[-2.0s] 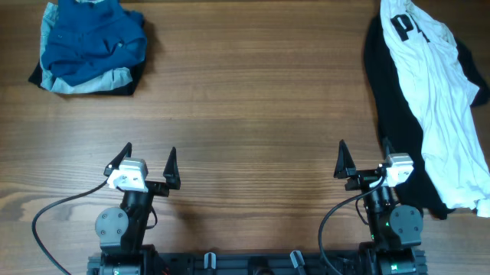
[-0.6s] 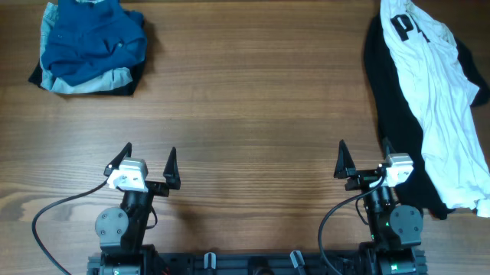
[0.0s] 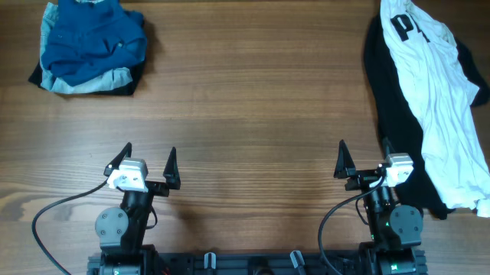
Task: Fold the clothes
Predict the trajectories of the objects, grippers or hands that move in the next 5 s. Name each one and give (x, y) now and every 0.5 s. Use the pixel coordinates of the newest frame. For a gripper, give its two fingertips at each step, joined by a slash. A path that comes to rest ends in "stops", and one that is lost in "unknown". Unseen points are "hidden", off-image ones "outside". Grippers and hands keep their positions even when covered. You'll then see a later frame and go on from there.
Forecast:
white Puma T-shirt: (442, 109) (442, 109) (442, 109) (442, 109) (442, 109) (442, 109) (442, 109) (442, 109) (442, 109) (437, 104) (414, 80)
robot's left gripper: (132, 143)/(172, 148) (131, 143)/(172, 148) (131, 143)/(172, 147) (127, 133)/(167, 135) (128, 95)/(167, 90) (146, 101)/(179, 92) (154, 99)/(185, 91) (161, 96)/(193, 89) (161, 96)/(193, 89) (161, 95)/(193, 88) (161, 87)/(193, 81)
robot's right gripper: (343, 141)/(383, 138) (344, 140)/(385, 136) (347, 137)/(390, 133) (352, 115)/(399, 109) (336, 61)/(381, 50) (312, 65)/(347, 55) (414, 30)/(453, 39) (435, 69)/(464, 80) (436, 81)/(452, 87) (445, 84)/(445, 84) (459, 32)/(459, 32)

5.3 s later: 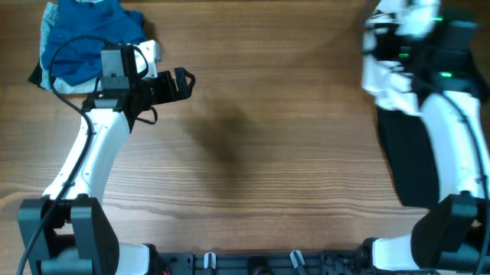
white Puma T-shirt: (400, 65) (357, 77) (314, 88) (280, 98) (280, 98) (282, 97) (292, 94) (301, 91) (279, 92) (309, 115) (297, 104)
robot's left gripper: (161, 84)/(192, 79) (136, 88)/(166, 78) (135, 85)/(165, 75) (168, 78)/(201, 78) (168, 78)/(202, 79) (168, 78)/(202, 79) (165, 74)/(200, 74) (122, 64)/(159, 59) (99, 67)/(137, 57) stops
robot's right gripper: (357, 28)/(357, 28) (234, 91)/(235, 91) (210, 121)/(236, 101) (303, 74)/(333, 74) (312, 76)/(326, 77) (316, 76)/(317, 76) (340, 7)/(341, 7) outside (265, 9)/(265, 9) outside outside

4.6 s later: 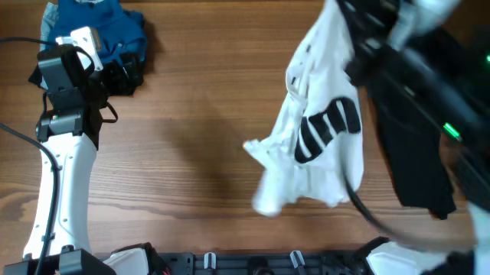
white Puma T-shirt: (318, 121) (292, 99) (299, 87) (300, 85) (296, 84) (268, 55) (336, 68) (358, 74) (344, 73) (279, 95) (272, 100)
robot's left gripper: (99, 67)/(137, 57) (99, 66)/(136, 56) (173, 63)/(206, 70) (244, 62)/(270, 78) (259, 69)/(259, 69) (194, 2)/(194, 2) outside (164, 1)/(191, 10) (222, 25)/(246, 35) (174, 28)/(198, 30) (202, 75)/(224, 84)
robot's right gripper: outside outside outside outside outside outside outside outside outside (276, 3)/(276, 3) (268, 0)/(269, 0)

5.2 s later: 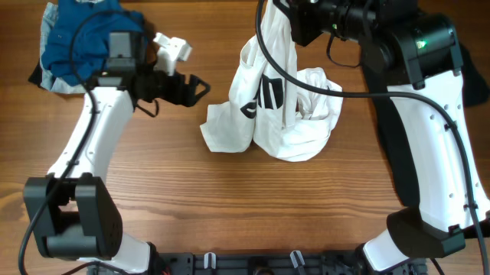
white Puma T-shirt: (275, 99) (275, 99) (275, 99) (271, 75) (266, 46) (304, 87) (337, 128) (302, 123) (306, 117) (318, 116) (315, 118)
robot's left gripper: (186, 78)/(210, 88) (208, 73)/(225, 89) (237, 72)/(249, 91) (241, 81)/(241, 81) outside (84, 11)/(84, 11) outside outside outside (197, 53)/(202, 55) (228, 112)/(241, 120)
robot's right gripper: outside (275, 0)/outside (275, 1)/(275, 1) outside outside outside outside outside outside outside outside

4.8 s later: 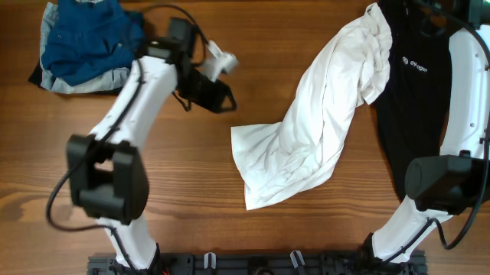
white Puma T-shirt: (315, 118) (315, 118) (315, 118) (315, 118) (306, 114) (283, 106) (280, 108) (281, 109) (282, 109) (281, 108) (271, 102)
robot's left gripper: (224, 101)/(235, 107) (226, 116)/(247, 131) (228, 119)/(245, 135) (232, 131)/(241, 140) (233, 131)/(233, 131) (177, 25)/(177, 25) (156, 31)/(161, 32) (194, 73)/(220, 82) (202, 82)/(217, 83) (206, 81)/(206, 81) (177, 20)/(177, 20)
robot's right gripper: outside outside outside outside outside outside/(399, 2) (333, 32)/(367, 35) (333, 34)/(366, 37) (332, 34)/(366, 37) (333, 33)/(366, 36) (332, 47)/(364, 51)

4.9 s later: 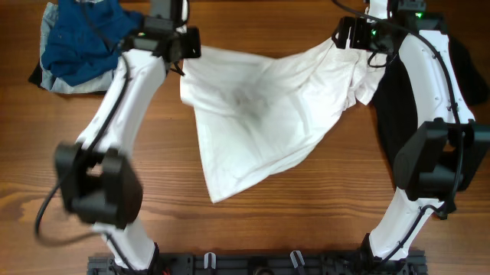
white Puma T-shirt: (276, 102) (250, 99) (230, 95) (230, 95) (232, 95) (237, 104) (241, 115) (241, 115) (241, 115) (225, 118) (223, 120)
robot's left gripper: (185, 39)/(185, 39) (170, 15)/(170, 15) (170, 22)/(171, 22) (170, 22)/(171, 22) (167, 22)/(167, 22) (137, 27)/(137, 27) stops
robot's right gripper: (333, 39)/(366, 42) (329, 66)/(353, 69) (315, 54)/(332, 56) (318, 58)/(328, 59) (334, 64)/(334, 64) (358, 131)/(359, 131) (336, 89)/(361, 94) (334, 74)/(354, 78) (342, 74)/(343, 74) (289, 119)/(291, 119) (288, 111)/(311, 107)

